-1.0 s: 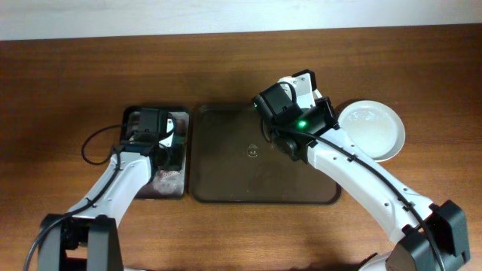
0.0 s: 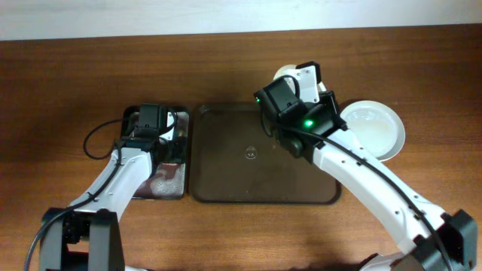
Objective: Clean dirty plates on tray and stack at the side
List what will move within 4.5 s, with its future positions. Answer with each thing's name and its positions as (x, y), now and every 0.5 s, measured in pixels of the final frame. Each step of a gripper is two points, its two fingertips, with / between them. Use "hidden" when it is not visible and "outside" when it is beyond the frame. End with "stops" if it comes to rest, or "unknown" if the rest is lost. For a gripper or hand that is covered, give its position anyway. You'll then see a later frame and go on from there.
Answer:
white plate: (298, 93) (372, 104) (370, 124) (370, 129) stops
robot's left gripper: (158, 149)/(182, 150) (157, 145)/(185, 146) (154, 147)/(185, 146) (129, 179)/(167, 169) (117, 179)/(158, 173) (117, 179)/(158, 172) (117, 179)/(159, 173) (117, 179)/(159, 173) (113, 180)/(155, 174) (124, 171)/(166, 172)
robot's right gripper: (328, 98)/(328, 98) (416, 127)/(416, 127) (371, 132)/(386, 143) (312, 145)/(347, 146) (335, 154)/(378, 152) (337, 148)/(380, 143) (340, 161)/(380, 157) (335, 166)/(374, 160) stops

